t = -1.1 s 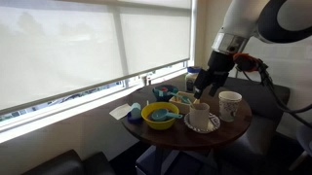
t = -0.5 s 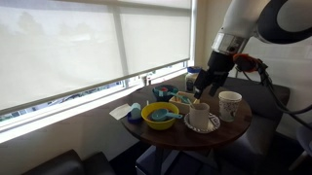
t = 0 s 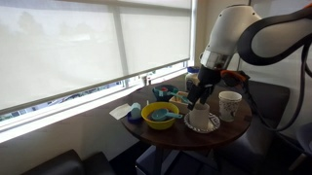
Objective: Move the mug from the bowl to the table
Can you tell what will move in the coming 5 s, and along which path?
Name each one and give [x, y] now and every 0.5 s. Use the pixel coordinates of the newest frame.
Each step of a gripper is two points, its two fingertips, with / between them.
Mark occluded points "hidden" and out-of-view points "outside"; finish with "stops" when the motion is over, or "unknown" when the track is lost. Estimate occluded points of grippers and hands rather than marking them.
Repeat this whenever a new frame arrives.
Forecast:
white mug: [199, 116] [199, 116] [201, 118] [204, 97] [206, 77] [210, 76] [213, 74] [220, 80] [227, 85] [225, 90] [217, 93]
gripper: [201, 104]/[190, 109] [193, 114]/[186, 118] [198, 117]/[197, 118] [197, 101]/[196, 102] [202, 73]/[201, 73] [205, 72]/[205, 72] [208, 69]/[207, 70] [224, 75]/[223, 76] [228, 82]/[227, 82] [220, 84]/[219, 84] [214, 87]/[211, 87]

